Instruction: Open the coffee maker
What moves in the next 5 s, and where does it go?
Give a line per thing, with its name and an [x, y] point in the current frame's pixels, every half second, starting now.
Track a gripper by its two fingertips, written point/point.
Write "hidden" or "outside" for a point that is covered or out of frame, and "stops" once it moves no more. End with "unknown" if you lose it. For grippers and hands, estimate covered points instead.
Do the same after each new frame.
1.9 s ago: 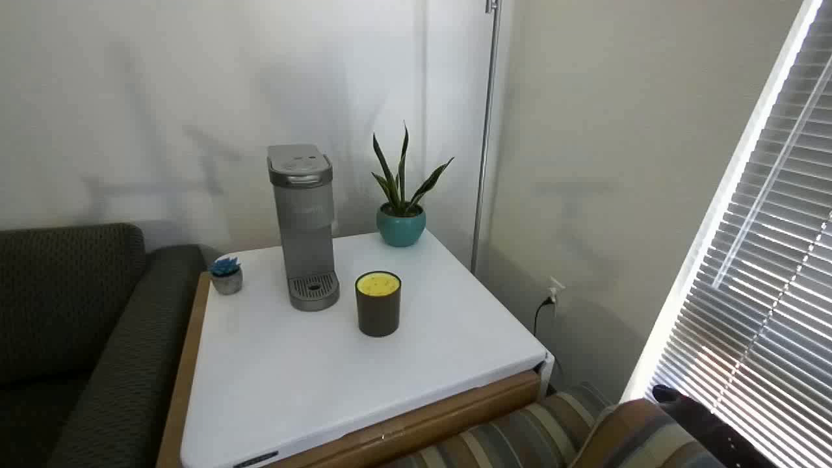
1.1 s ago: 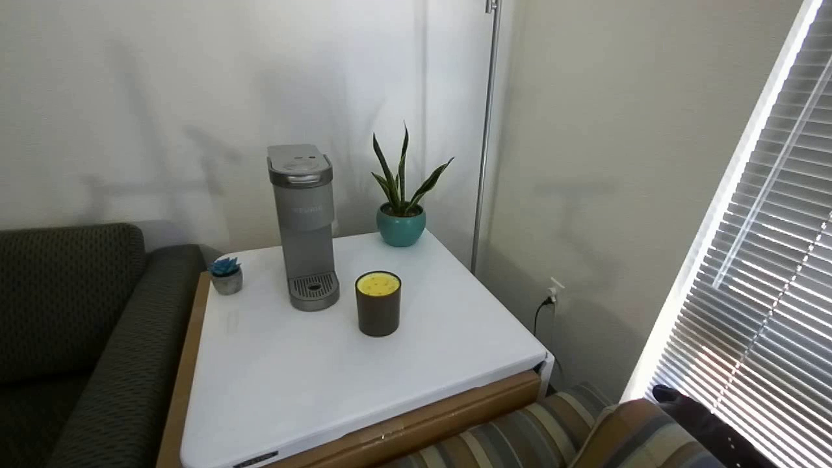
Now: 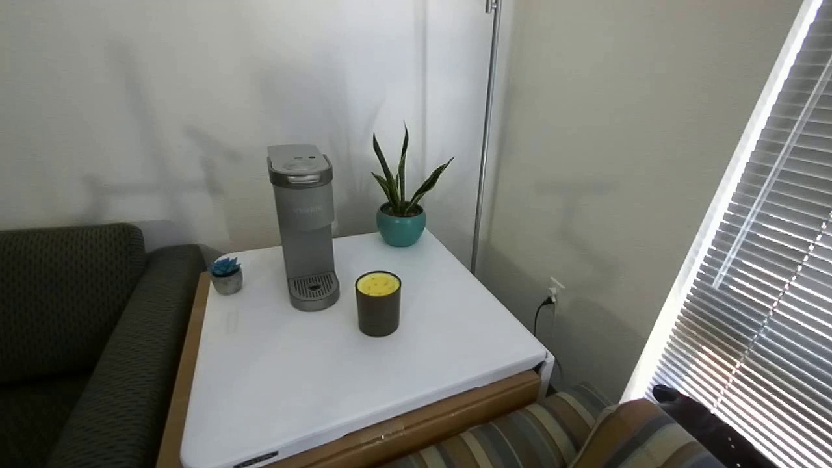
gripper: outside outside outside outside outside [87, 214]/[47, 197] [90, 192]/[78, 163] [116, 189]/[118, 153] [196, 184]/[206, 140] [235, 231]/[250, 184] [236, 218]/[247, 171]

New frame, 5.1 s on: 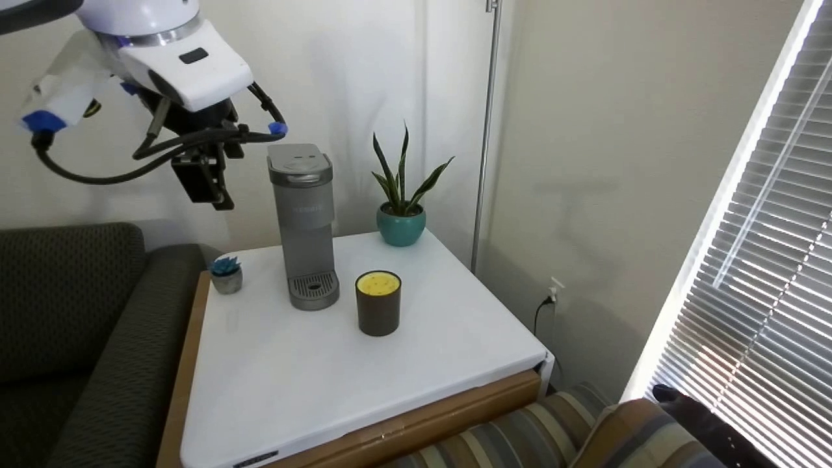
gripper: [230, 208]/[237, 161] [238, 231]/[227, 186] [264, 233]/[249, 191] [256, 227]/[242, 193] [274, 197]/[267, 186] [293, 203]/[293, 203] [300, 205]/[300, 204] [304, 202]/[304, 202] [308, 187]/[307, 187] [300, 162]/[300, 161] [298, 157]/[298, 156]

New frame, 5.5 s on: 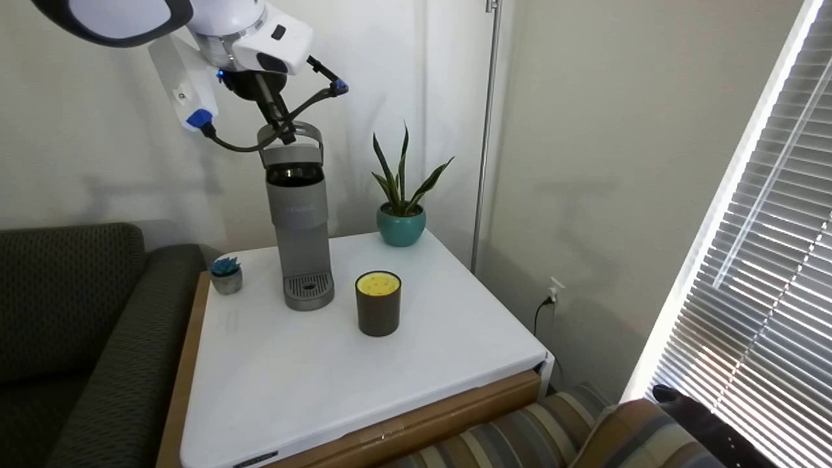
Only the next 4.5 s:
gray coffee maker: [299, 218] [296, 214] [296, 211] [293, 207] stops
gripper: [290, 142]/[290, 142] [284, 130]/[283, 130] [282, 121]/[282, 120] [277, 111]/[277, 111] [276, 109]/[276, 109] [279, 109]/[279, 109] [286, 97]/[286, 97] [280, 74]/[280, 74] [279, 70]/[271, 66] [283, 67]/[256, 51]

